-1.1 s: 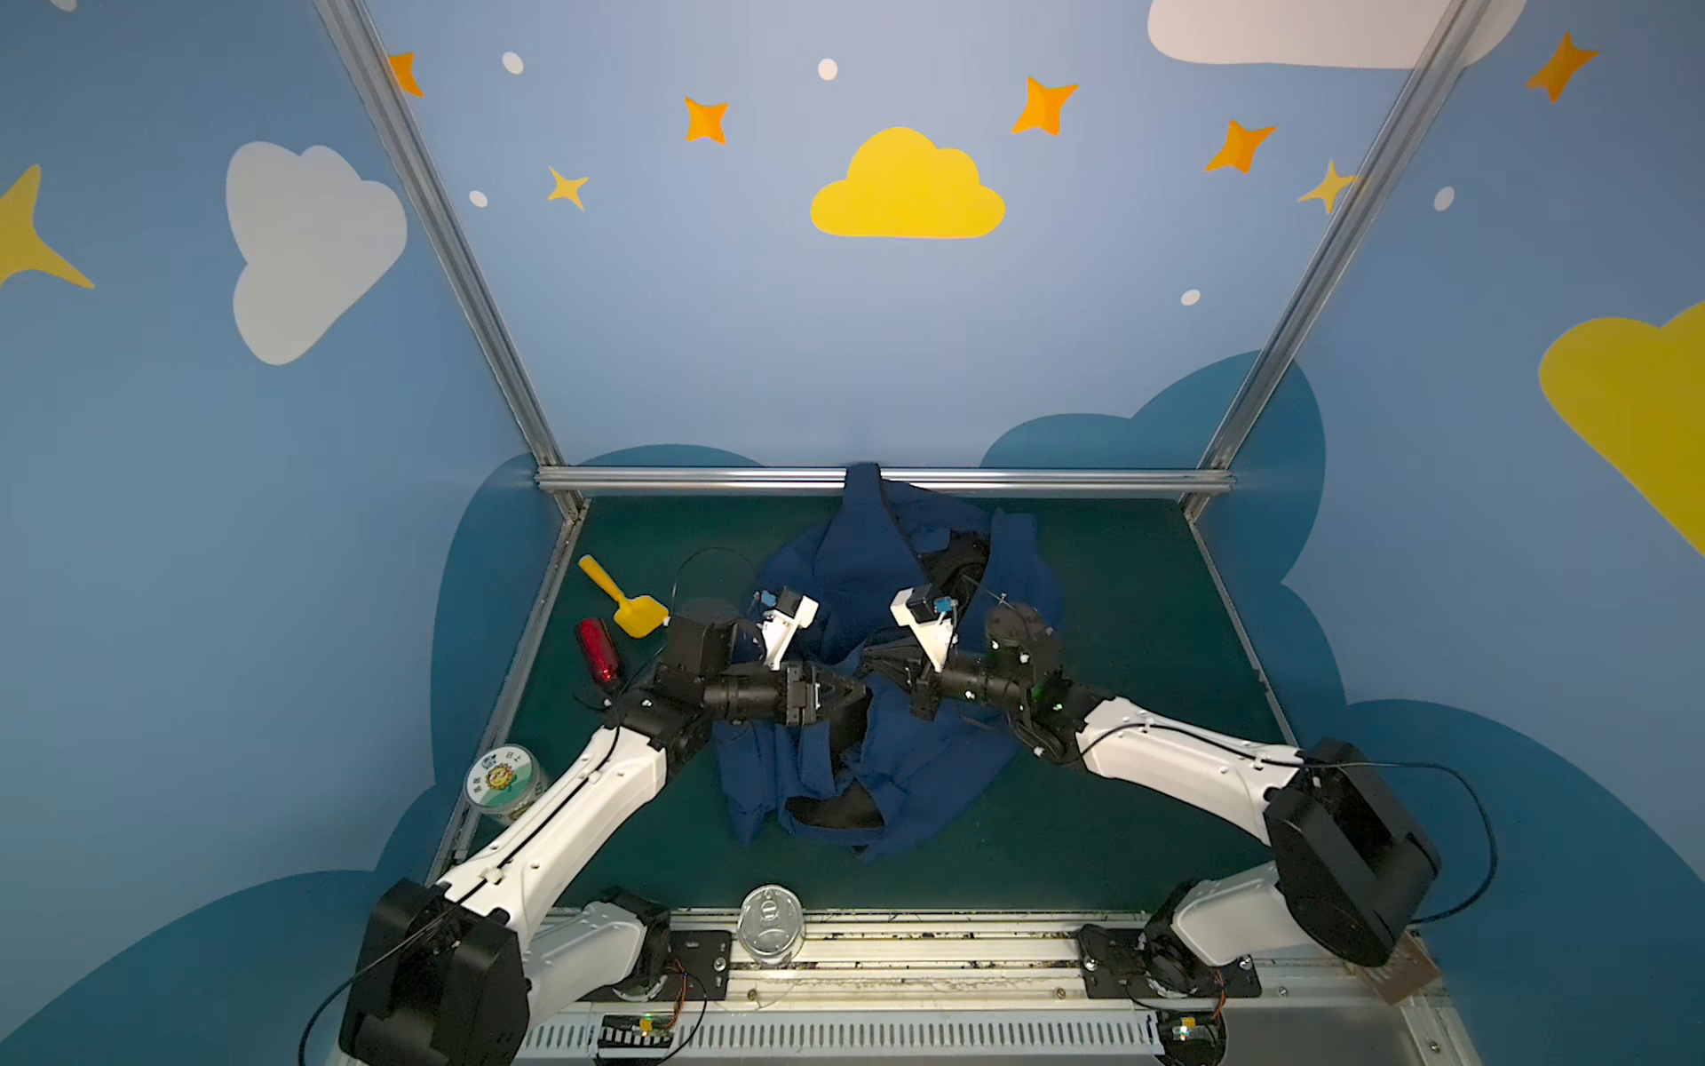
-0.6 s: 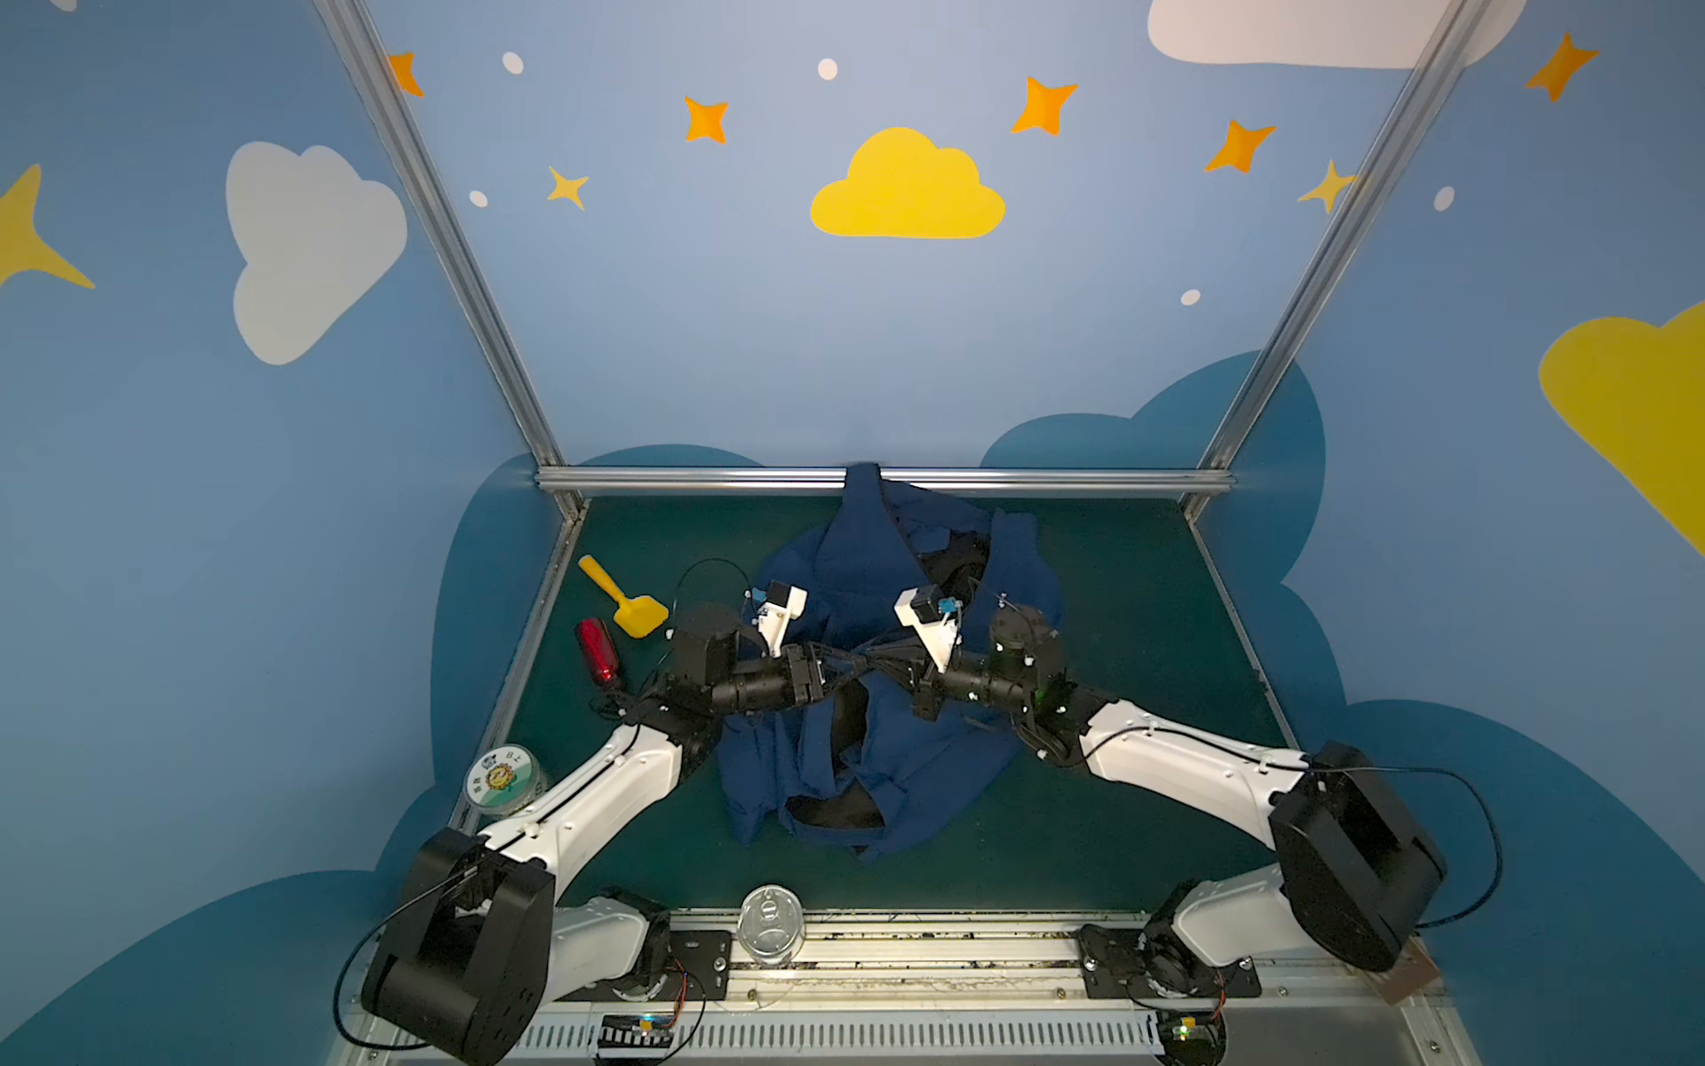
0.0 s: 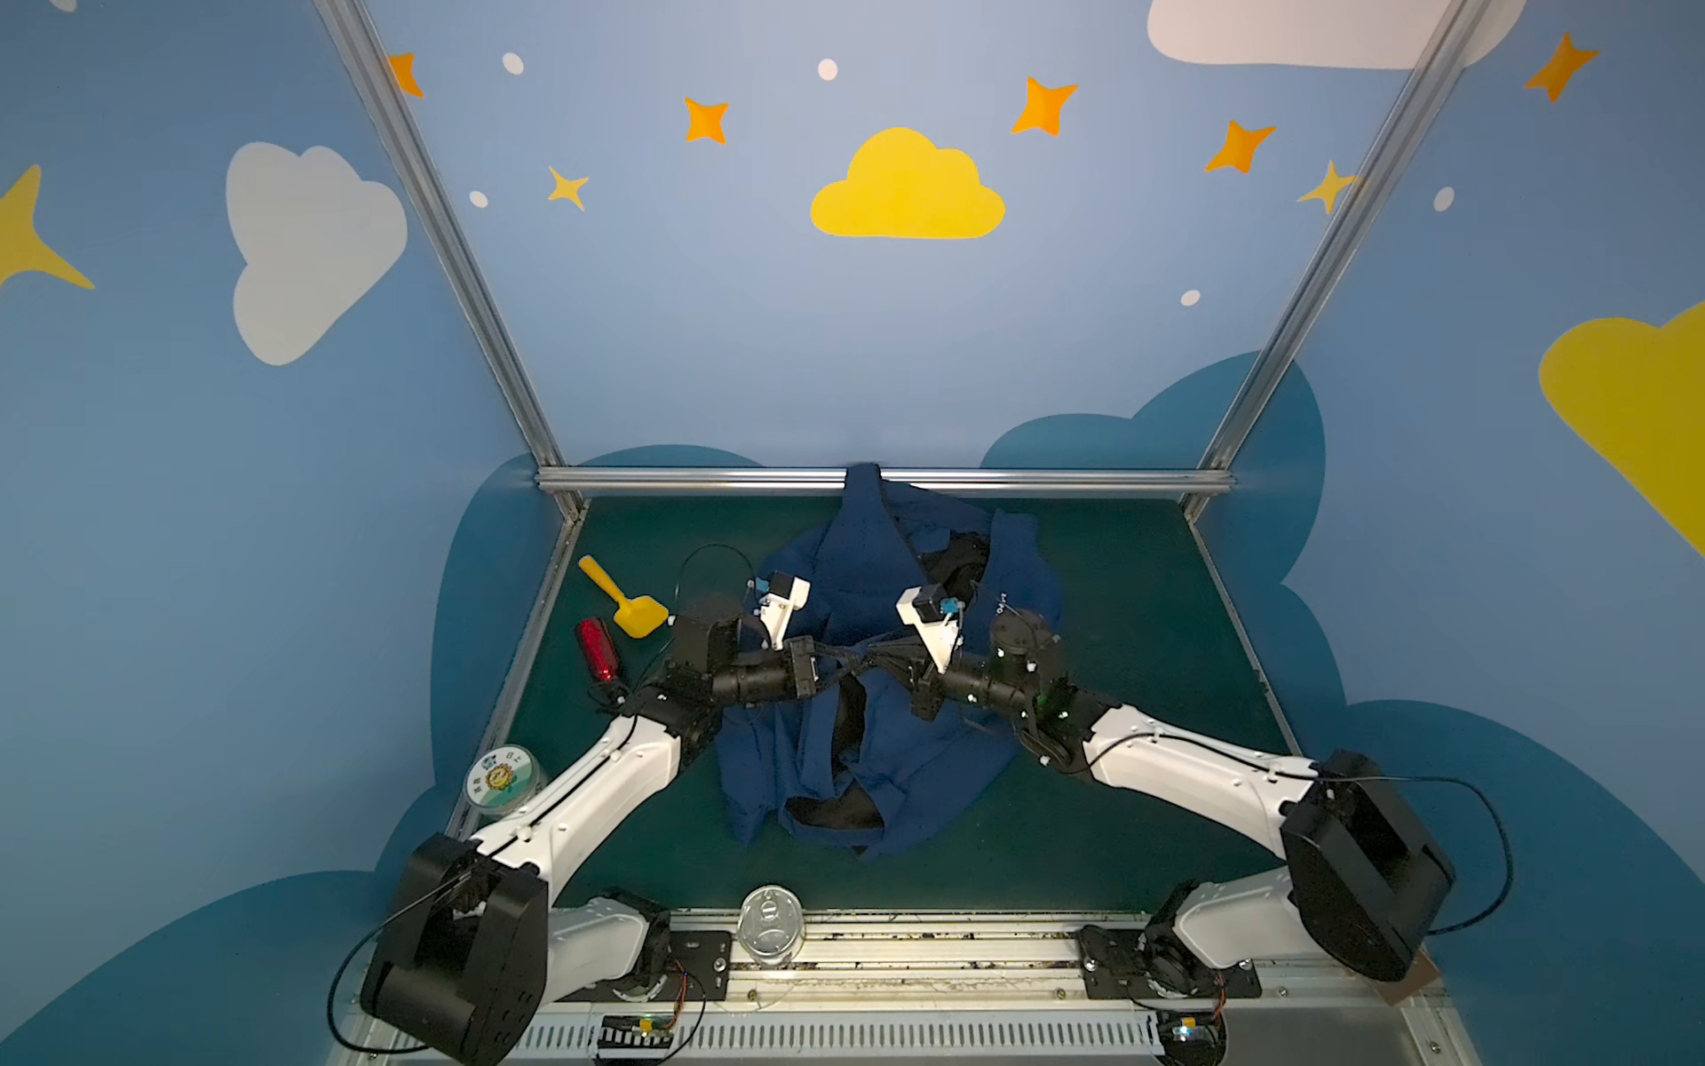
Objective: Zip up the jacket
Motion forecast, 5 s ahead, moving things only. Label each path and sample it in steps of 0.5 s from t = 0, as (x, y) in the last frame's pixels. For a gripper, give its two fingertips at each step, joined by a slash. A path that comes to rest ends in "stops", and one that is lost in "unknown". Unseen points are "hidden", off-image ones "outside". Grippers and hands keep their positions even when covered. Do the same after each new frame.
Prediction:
navy blue jacket: (885, 666) (883, 658) (890, 618) (916, 673) (923, 702) (925, 716) stops
left gripper: (850, 661)/(850, 669) (831, 627)/(831, 636) (802, 445)/(802, 456) (774, 629)/(774, 638) (748, 685)/(748, 693) (733, 688)/(733, 696) (735, 688)/(735, 696) (738, 686)/(738, 696) (742, 685)/(742, 696) stops
right gripper: (863, 656)/(863, 664) (896, 585)/(893, 593) (964, 418)/(964, 429) (1016, 611)/(1016, 622) (1072, 666)/(1072, 677) (1122, 671)/(1122, 682) (1146, 687)/(1146, 698) (1144, 648)/(1155, 675) (1115, 620)/(1140, 672) (1068, 648)/(1097, 717) (1062, 686)/(1088, 742)

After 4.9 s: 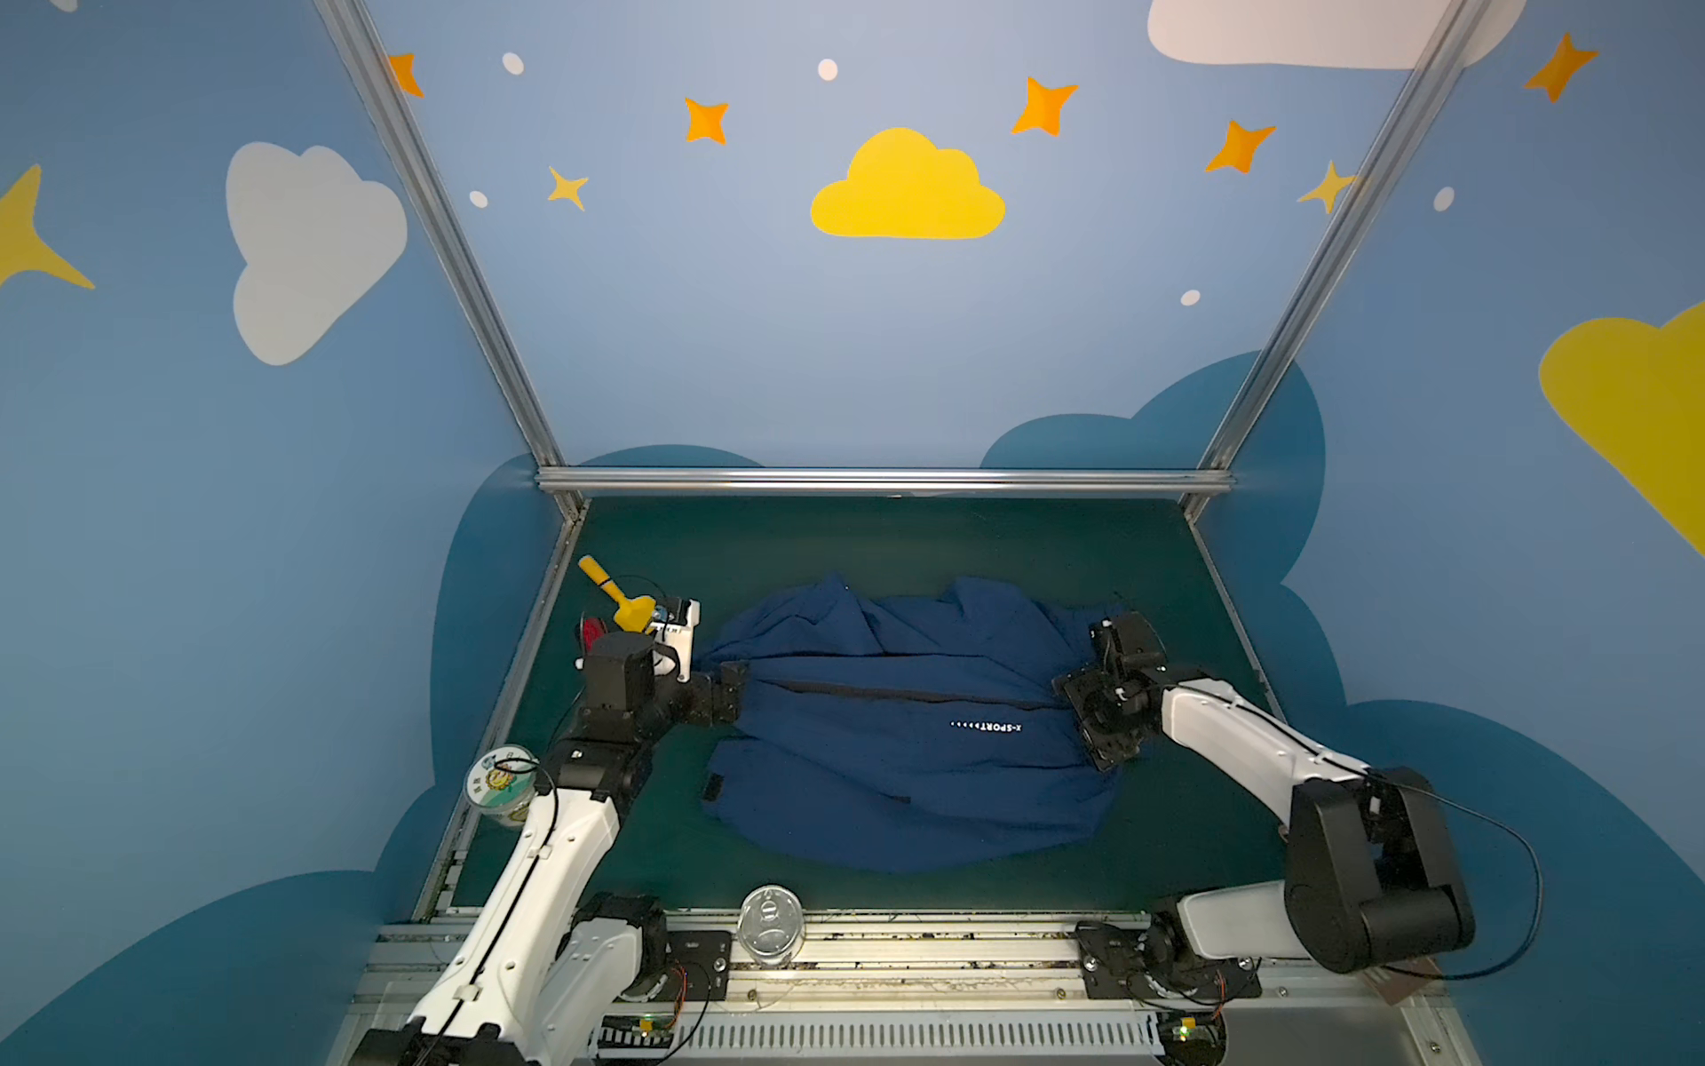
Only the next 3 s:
right gripper: (1060, 682)/(1084, 736) (1071, 701)/(1103, 768) (1071, 717)/(1114, 797) (1086, 697)/(1141, 787) (1094, 660)/(1123, 692) (1090, 659)/(1090, 691) (1084, 666)/(1084, 698)

